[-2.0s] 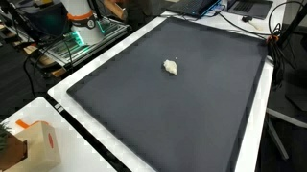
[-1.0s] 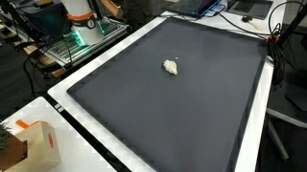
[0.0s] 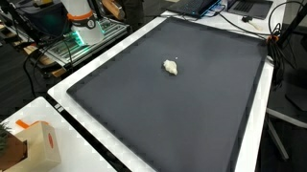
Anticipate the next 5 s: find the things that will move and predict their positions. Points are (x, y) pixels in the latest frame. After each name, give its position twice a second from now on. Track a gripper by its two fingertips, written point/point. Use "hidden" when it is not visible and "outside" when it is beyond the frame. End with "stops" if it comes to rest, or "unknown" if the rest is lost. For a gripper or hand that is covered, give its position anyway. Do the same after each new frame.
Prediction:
wooden hand roller: (112, 7) (114, 8) (115, 8) (117, 10) (132, 23) (146, 37) (155, 50) (156, 59) (154, 66) stops
gripper: outside outside outside outside outside (138, 20)/(148, 14) (140, 41)/(150, 34) (138, 55)/(148, 47) (134, 64)/(144, 56) (132, 67)/(142, 60) (132, 66)/(142, 60)

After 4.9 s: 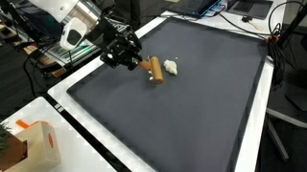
wooden hand roller: (152, 68) (153, 65) (157, 58) (160, 49) (164, 39) (165, 32) (168, 31) (174, 32) (177, 33) (173, 31) (175, 32)
gripper: (132, 67)/(142, 60) (133, 64)/(142, 58) (136, 58)/(146, 52) (140, 46)/(151, 40) (147, 31)/(158, 26) (155, 17)/(166, 13) (165, 10)/(173, 10) (177, 11)/(182, 14) (181, 13)/(184, 15) (177, 11)/(180, 14) (180, 8)/(182, 12)

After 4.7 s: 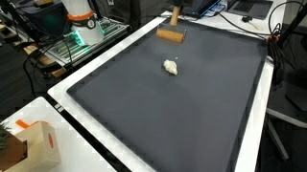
wooden hand roller: (172, 31) (177, 32) (181, 33) (185, 35) (188, 36) (192, 37) (194, 38) (192, 37) (187, 34) (182, 28) (176, 22)
gripper: (177, 9)/(180, 13) (182, 9)/(184, 14) (188, 12)/(189, 17) (192, 14)/(192, 19) (194, 17)/(194, 21) (198, 18)/(198, 22) (200, 20)/(200, 23) (199, 18)/(199, 21) (192, 15)/(192, 16) (187, 8)/(186, 10) (180, 2)/(178, 2)

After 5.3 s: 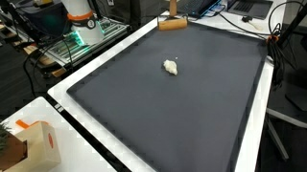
wooden hand roller: (173, 20) (171, 28) (170, 37) (169, 45) (168, 52) (169, 55) (172, 56) (173, 58) (173, 60) (174, 62) (175, 64)
white dough lump: (170, 67) (170, 67) (170, 67) (170, 67) (170, 67) (172, 68) (173, 70) (173, 71) (173, 71) stops
gripper: outside outside (175, 16)/(170, 15) (176, 32)/(170, 29) (174, 40)/(169, 37) (176, 43)/(170, 40) (179, 43)/(173, 39) (179, 45)/(174, 42) (180, 47)/(175, 44) (181, 49)/(175, 45) (181, 51)/(176, 47)

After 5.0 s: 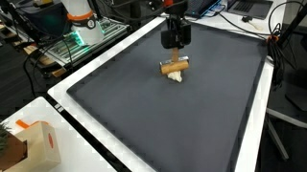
wooden hand roller: (175, 64) (176, 65) (176, 68) (176, 70) (176, 70) (178, 63) (174, 59) (168, 55) (163, 54) (157, 65) (158, 71)
gripper: (181, 51)/(176, 47) (182, 53)/(177, 49) (182, 54)/(177, 51) (182, 57)/(177, 53) (181, 58)/(177, 54) (183, 46)/(179, 44) (174, 25)/(174, 23) (170, 21)/(171, 18) (152, 43)/(158, 36) (143, 59)/(152, 48) (140, 68)/(150, 57)

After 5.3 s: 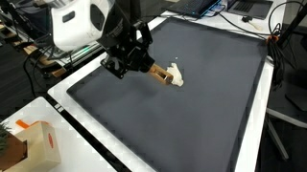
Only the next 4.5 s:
wooden hand roller: (158, 73) (155, 75) (152, 76) (154, 77) (159, 70) (173, 62) (179, 54) (179, 51) (177, 50) (178, 48)
gripper: (137, 72)/(147, 61) (135, 78)/(144, 67) (133, 82)/(141, 71) (134, 84)/(143, 73) (139, 78)/(148, 67) (154, 64)/(165, 54) (169, 47)/(179, 39) (174, 43)/(183, 36) (173, 43)/(181, 37) (179, 34)/(185, 31)

